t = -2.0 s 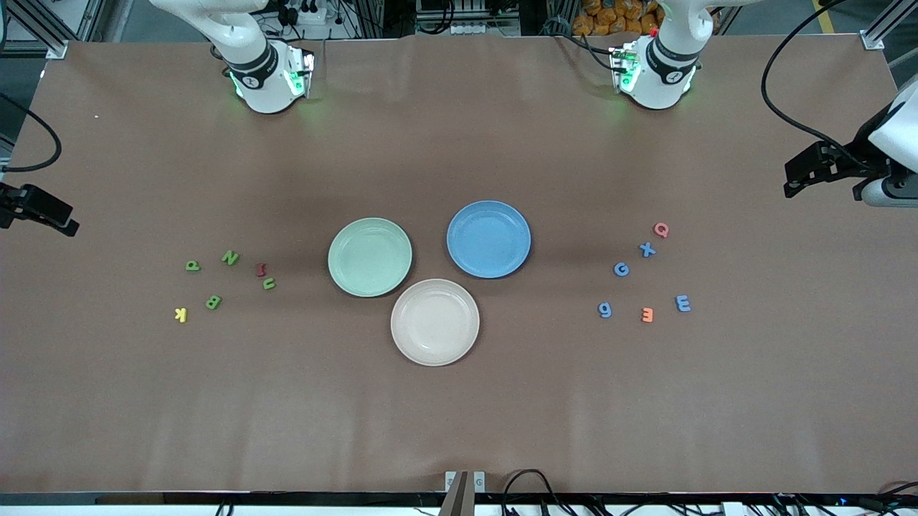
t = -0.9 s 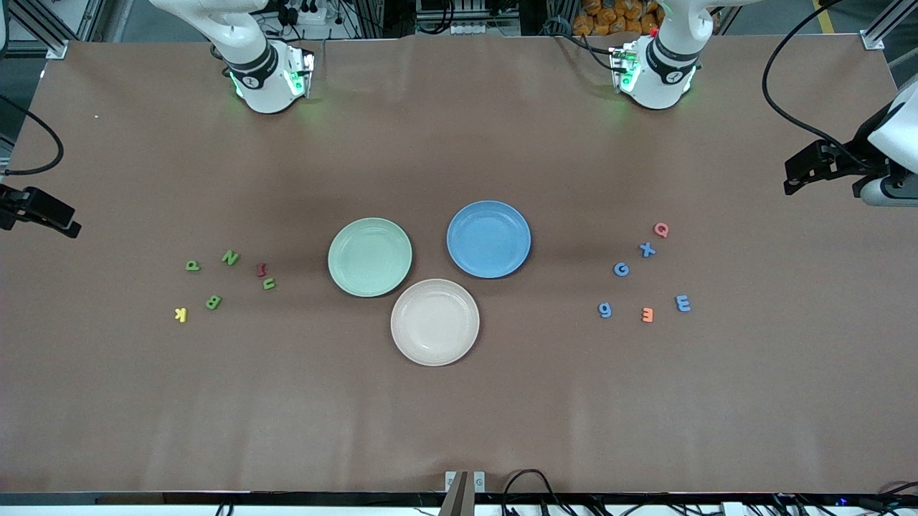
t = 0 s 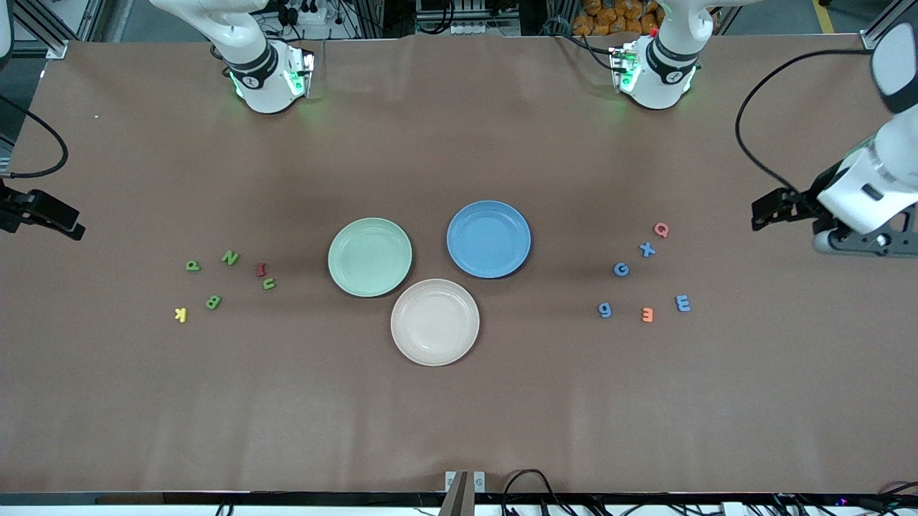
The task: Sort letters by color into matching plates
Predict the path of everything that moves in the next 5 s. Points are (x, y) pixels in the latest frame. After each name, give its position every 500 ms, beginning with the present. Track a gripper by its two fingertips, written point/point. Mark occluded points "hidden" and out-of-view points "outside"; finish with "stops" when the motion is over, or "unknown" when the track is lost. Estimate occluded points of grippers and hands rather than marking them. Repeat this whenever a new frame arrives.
robot's left gripper: (758, 224)/(814, 227) (725, 261)/(775, 264) (712, 272)/(758, 274) (711, 287)/(755, 288) (704, 298)/(746, 299) (691, 300)/(731, 302) (682, 299)/(719, 300) (678, 304)/(713, 305) (675, 306)/(705, 307) (672, 307)/(699, 306) (672, 308)/(696, 306)
robot's right gripper: (21, 228)/(80, 235) (28, 235)/(86, 242) (54, 252)/(108, 258) (102, 267)/(144, 280) (133, 270)/(166, 292) (156, 279)/(178, 308) (167, 287)/(178, 321) (183, 295)/(193, 329) (198, 292)/(214, 321) (199, 286)/(222, 310) (201, 287)/(224, 308)

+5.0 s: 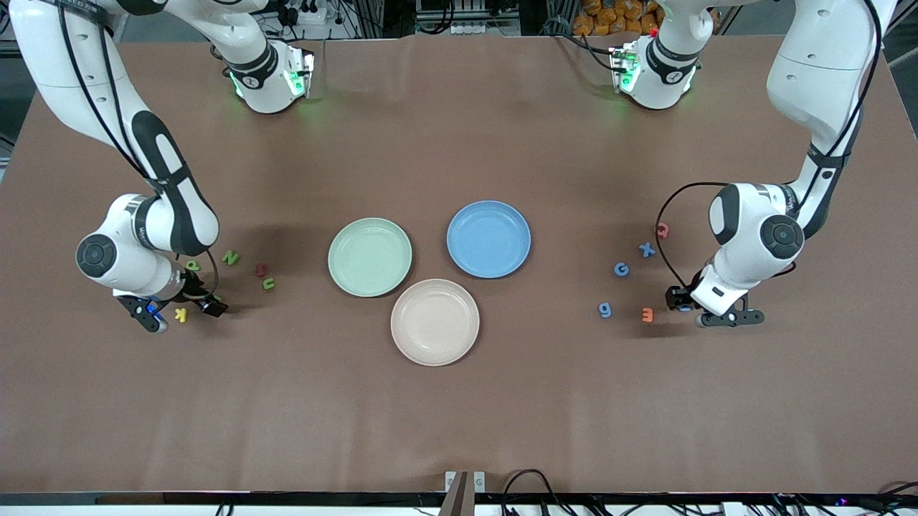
green letter B: (214, 302) (214, 302) (214, 302) (213, 302) (209, 301) hidden hidden hidden (360, 255) stops
robot's left gripper: (672, 308)/(696, 306) (673, 307)/(694, 306) (676, 307)/(691, 306) (679, 307)/(690, 307) (678, 309)/(689, 308) (671, 307)/(682, 306) (659, 296)/(670, 295) (625, 284)/(637, 284) (601, 276)/(612, 276) (556, 258)/(567, 258) (536, 251)/(547, 249)
robot's right gripper: (201, 287)/(224, 308) (206, 292)/(222, 307) (210, 298)/(217, 305) (210, 298)/(217, 305) (205, 300)/(213, 307) (211, 302)/(221, 306) (249, 299)/(260, 300) (297, 282)/(309, 281) (342, 262)/(353, 259) (347, 257)/(368, 251) (322, 263)/(360, 256)

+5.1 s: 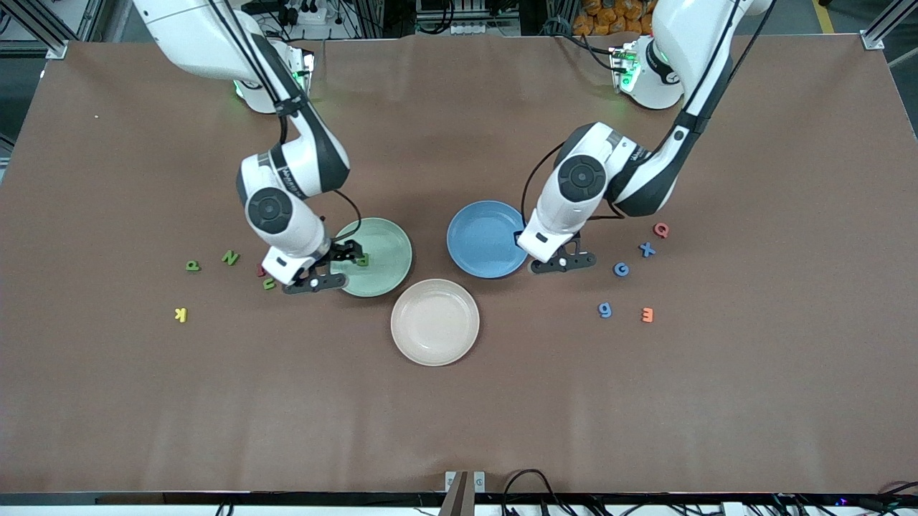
robot's left gripper: (533, 249)/(544, 248) (509, 238)/(520, 236) (495, 241)/(506, 239) (487, 248)/(519, 241) (506, 272)/(543, 264) (535, 287)/(574, 282) (563, 301)/(602, 294) (592, 312)/(630, 302) (609, 315)/(646, 302) stops
robot's right gripper: (316, 265)/(354, 259) (263, 277)/(301, 278) (207, 281)/(244, 289) (175, 277)/(209, 290) (183, 270)/(210, 288) (191, 254)/(217, 272) (205, 248)/(228, 268) (214, 246)/(236, 267) (216, 246)/(238, 267) (220, 247)/(239, 266) (225, 252)/(238, 264)

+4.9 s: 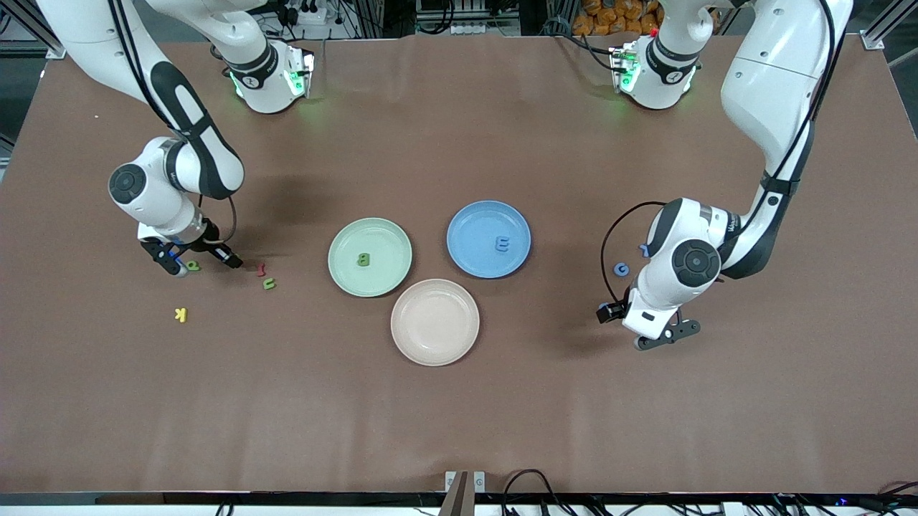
robot's left gripper: (607, 319)/(643, 307) (609, 321)/(643, 309) (606, 320)/(640, 308) (602, 318)/(636, 307) (598, 317)/(630, 307) (599, 315)/(624, 308) (600, 315)/(621, 308) (604, 313)/(614, 310) (601, 313)/(611, 310) (585, 310)/(595, 307) (557, 300)/(567, 296)
robot's right gripper: (224, 251)/(239, 264) (228, 255)/(236, 263) (228, 255)/(236, 262) (231, 257)/(242, 261) (225, 258)/(238, 259) (241, 264)/(255, 263) (275, 263)/(288, 260) (312, 256)/(325, 252) (346, 255)/(359, 252) (348, 259)/(367, 254) (335, 261)/(371, 252)

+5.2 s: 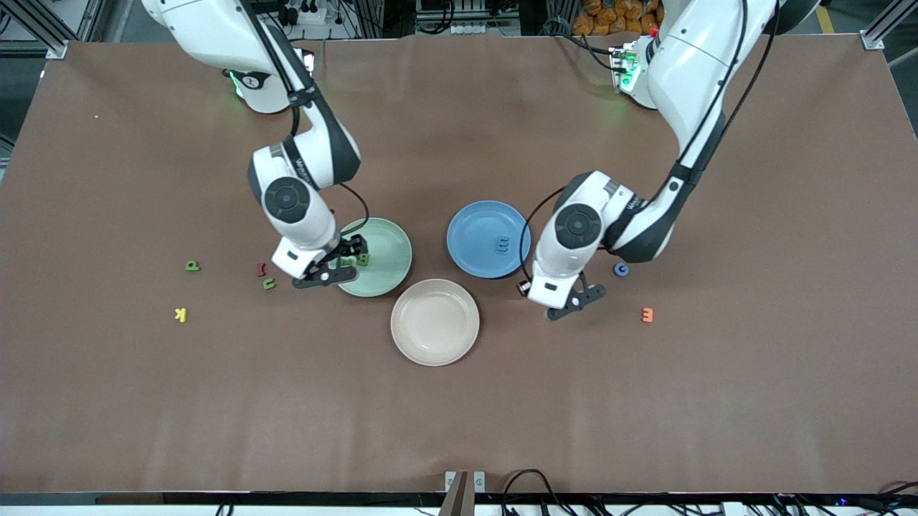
robot's left gripper: (536, 292)/(545, 287) (500, 271)/(510, 266) (480, 253)/(490, 249) (470, 243)/(480, 239) (469, 244)/(482, 238) (466, 254)/(499, 239) (500, 282)/(537, 271) (546, 297)/(584, 290) (576, 293)/(614, 287) (591, 283)/(629, 276) (605, 282)/(641, 272)
robot's right gripper: (319, 263)/(357, 256) (241, 277)/(280, 274) (182, 282)/(221, 283) (156, 287)/(196, 281) (162, 277)/(200, 271) (168, 266)/(204, 261) (169, 263)/(205, 259) (173, 266)/(209, 262) (182, 267)/(204, 265) stops

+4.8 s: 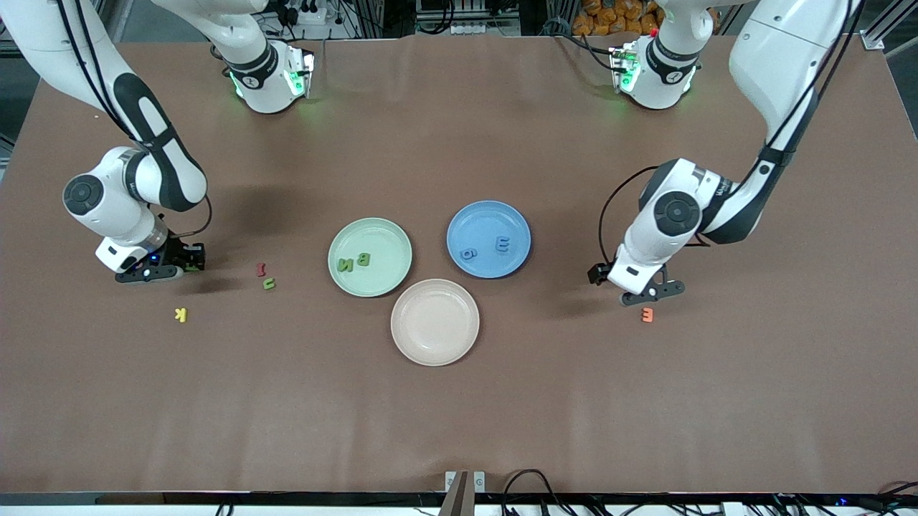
small green letter: (192, 265) (192, 265) (193, 266) (194, 268) hidden hidden hidden hidden (346, 248) (346, 252) (343, 255)
robot's left gripper: (599, 283)/(635, 274) (603, 279)/(638, 268) (603, 277)/(636, 266) (607, 279)/(637, 268) (604, 276)/(634, 265) (606, 274)/(633, 265) (607, 273)/(632, 265) (607, 272)/(632, 264) (613, 272)/(633, 266) stops
robot's right gripper: (185, 268)/(202, 266) (186, 269)/(201, 267) (187, 271)/(201, 269) (190, 275)/(204, 273) (215, 275)/(227, 275) (244, 272)/(256, 274) (276, 265)/(289, 268) (316, 257)/(328, 261) (346, 245)/(358, 250) (348, 243)/(365, 250) (339, 240)/(371, 253)

